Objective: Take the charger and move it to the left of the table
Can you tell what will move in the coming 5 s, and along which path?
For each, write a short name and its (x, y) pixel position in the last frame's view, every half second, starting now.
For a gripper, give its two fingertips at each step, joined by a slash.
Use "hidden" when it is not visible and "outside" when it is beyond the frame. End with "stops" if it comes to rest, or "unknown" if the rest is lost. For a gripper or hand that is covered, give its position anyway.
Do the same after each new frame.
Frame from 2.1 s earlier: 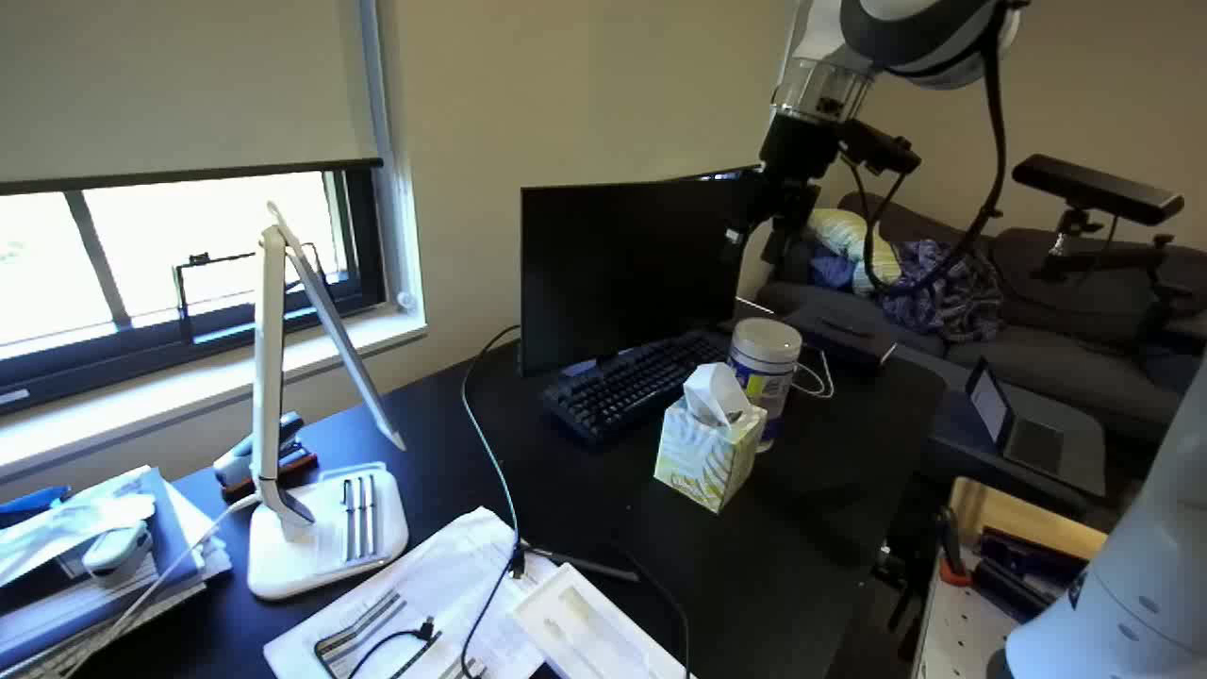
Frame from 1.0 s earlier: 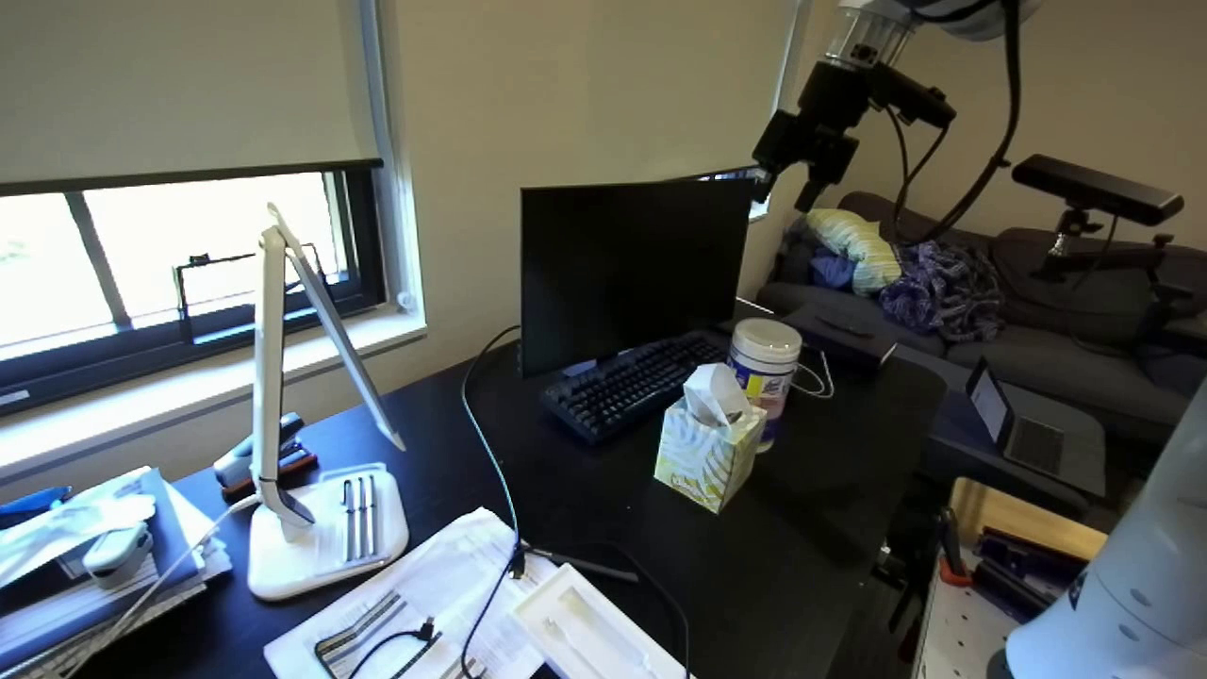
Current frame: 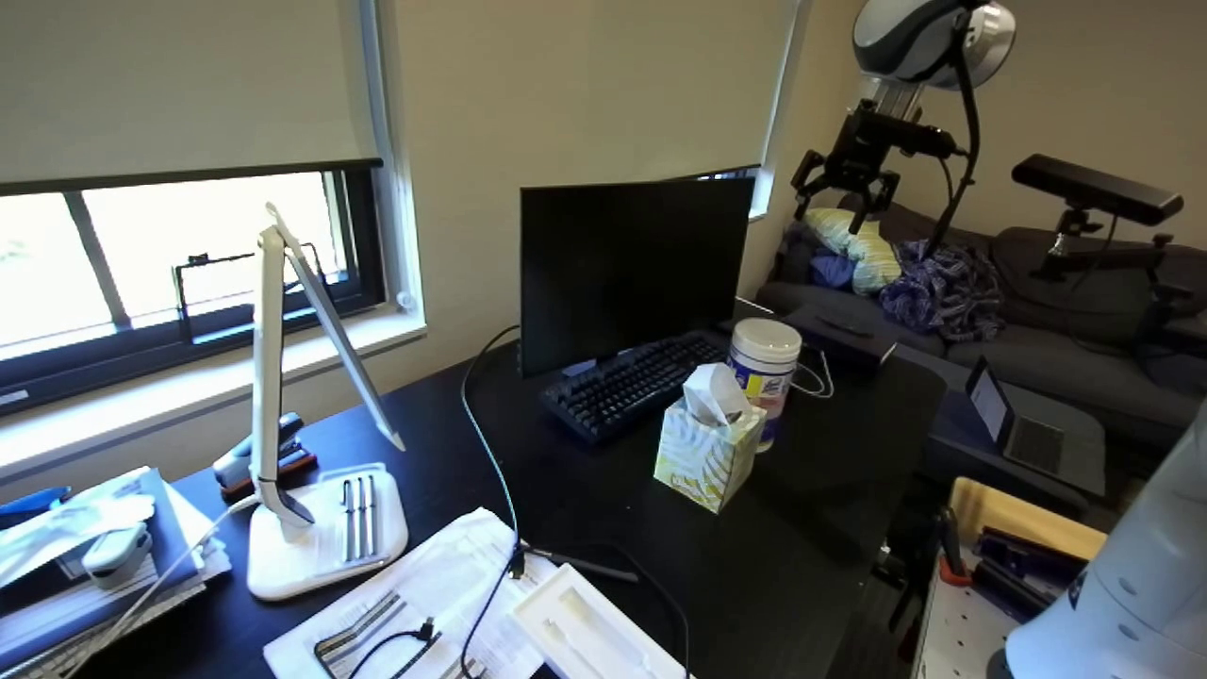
black robot gripper: (798, 219)/(853, 232) (794, 224)/(849, 239) (764, 254)/(814, 268) (758, 271)/(804, 286) (761, 282)/(808, 297) (766, 299)/(813, 315) (771, 319)/(818, 337) (776, 339)/(823, 358) (773, 345)/(820, 363) (767, 348)/(814, 365) (766, 352)/(809, 367)

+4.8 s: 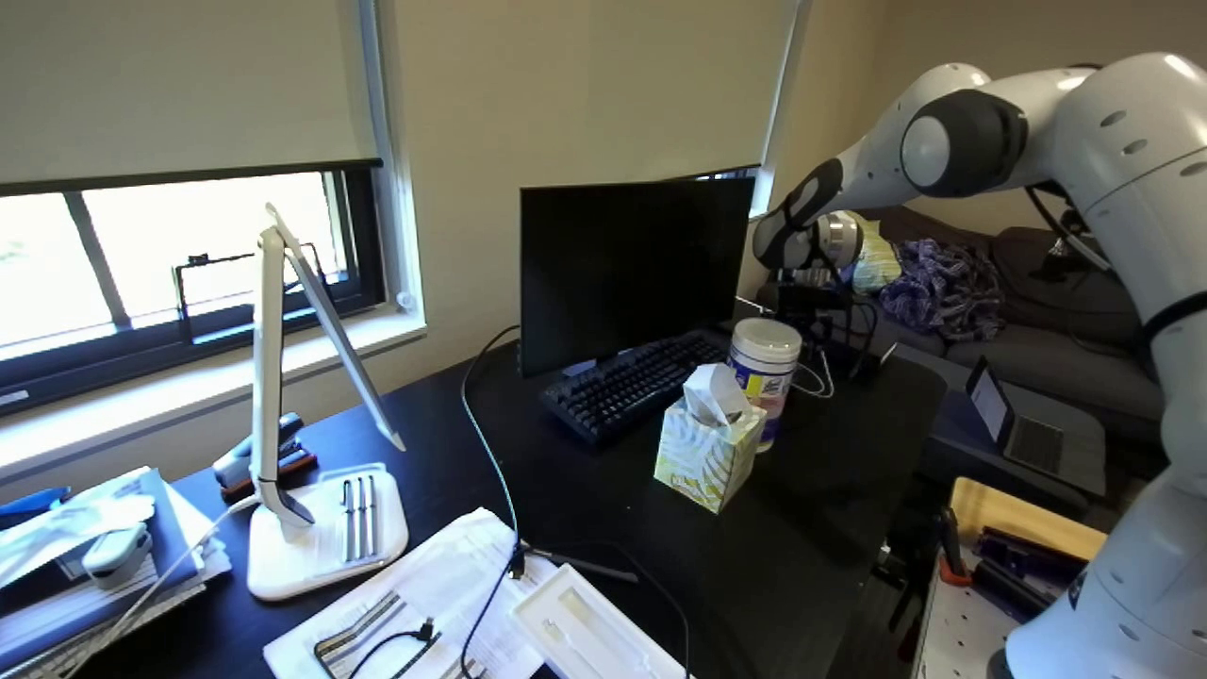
white charger with cable: hidden hidden hidden hidden (818, 347) (845, 336) (844, 359) (836, 389) (827, 420) (826, 426) (835, 431)
black robot gripper: (764, 349)/(811, 366) (769, 356)/(806, 369) (773, 362)/(800, 371) (778, 367)/(796, 372) (803, 345)/(823, 351) (833, 329)/(854, 335) (833, 353)/(852, 356) (824, 386)/(843, 385) (816, 420)/(833, 415) (816, 427)/(832, 420) (826, 434)/(840, 425)

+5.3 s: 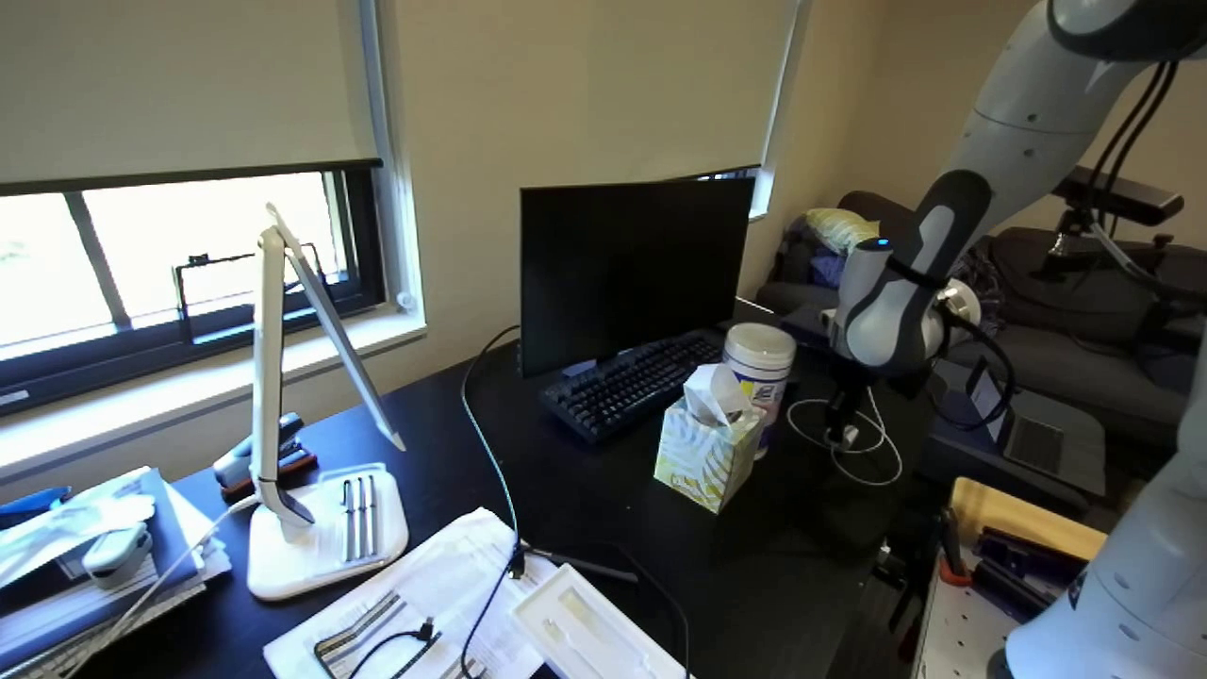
white charger with cable: (843, 436) (833, 453) (822, 469) (797, 480) (751, 516) (727, 554) (721, 607) (724, 603) (717, 553) (700, 517) (694, 502)
yellow patterned tissue box: (709, 445) (709, 445) (709, 445) (705, 445) (682, 447) (665, 449) stops
black robot gripper: (835, 439)/(849, 430) (827, 457)/(839, 446) (818, 473)/(827, 461) (796, 486)/(801, 473) (753, 523)/(753, 507) (724, 573)/(724, 548) (722, 627)/(716, 597) (724, 623)/(719, 593) (712, 574)/(712, 546) (692, 538)/(696, 509) (684, 524)/(689, 496)

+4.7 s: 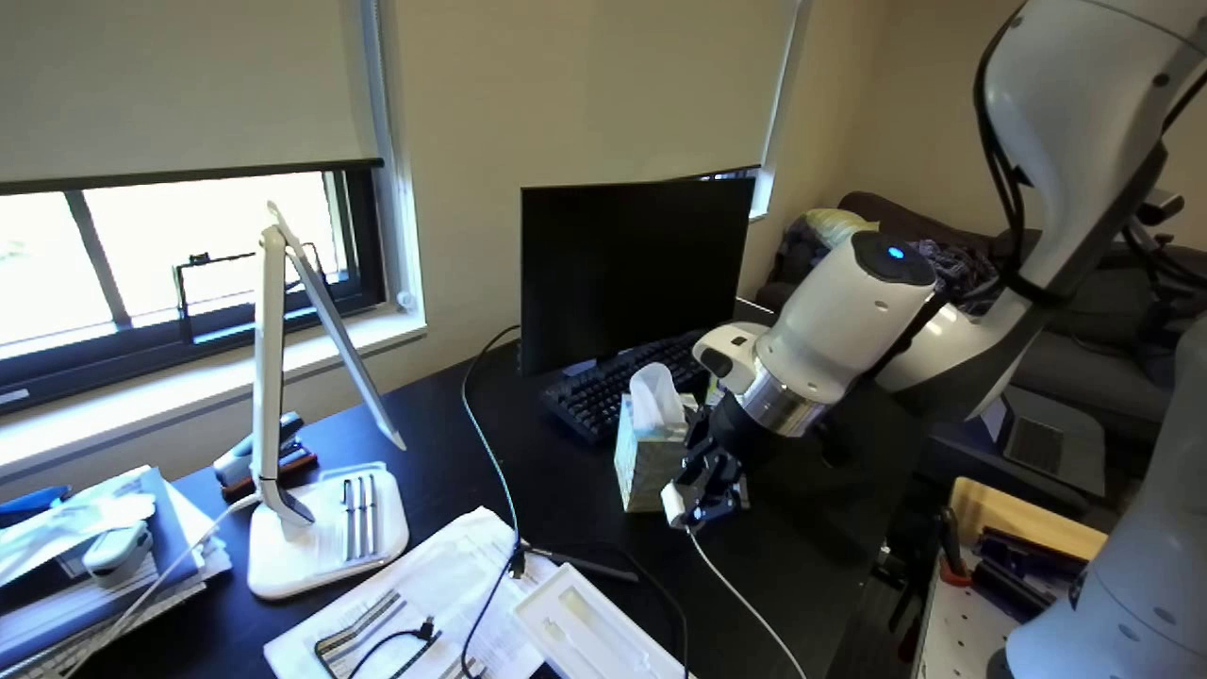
white charger with cable: (692, 500) (692, 504) (639, 515) hidden hidden hidden hidden hidden hidden hidden (551, 260)
black robot gripper: (683, 521)/(688, 492) (681, 527)/(687, 498) (632, 538)/(632, 496) outside outside outside outside outside outside outside (540, 262)/(559, 249)

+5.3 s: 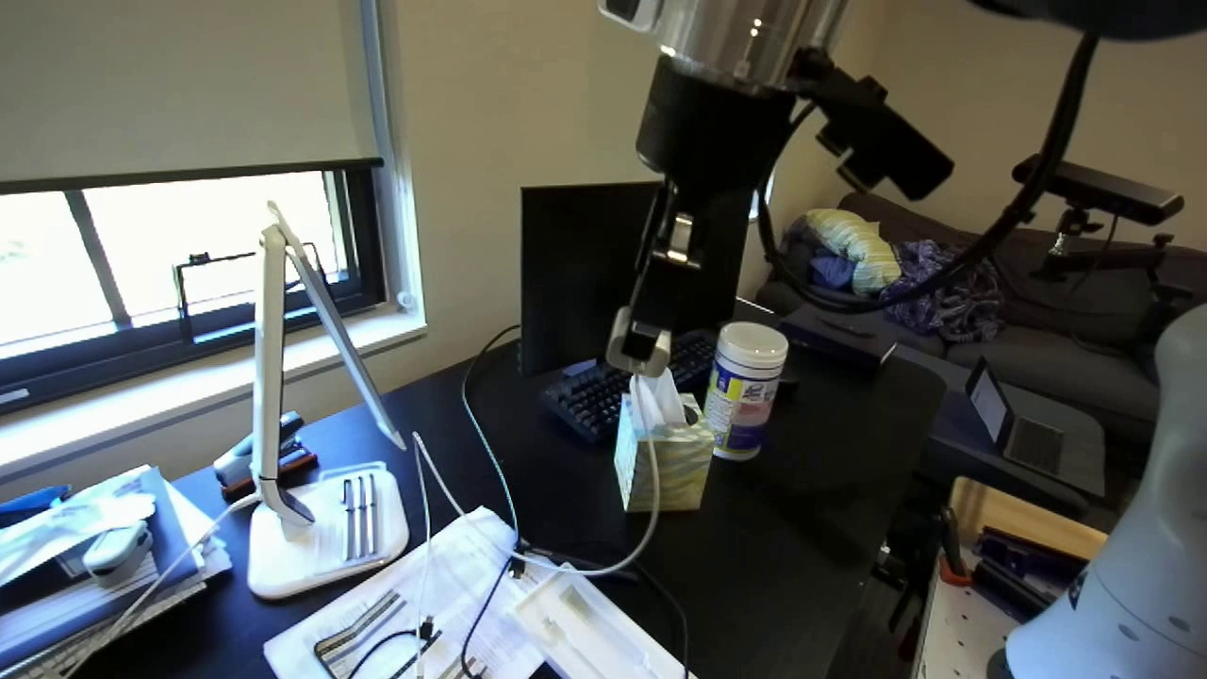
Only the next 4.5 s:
white charger with cable: (639, 345) (669, 356) (664, 405) (628, 407) (540, 414) (497, 416) (505, 435) (488, 474) (463, 532) (455, 560)
black robot gripper: (636, 353)/(645, 336) (664, 362)/(673, 347) (662, 414)/(668, 396) (623, 414)/(633, 397) (527, 420)/(546, 403) (480, 420)/(503, 403) (488, 440)/(511, 423) (471, 480)/(501, 462) (432, 493)/(497, 468) (406, 490)/(501, 456)

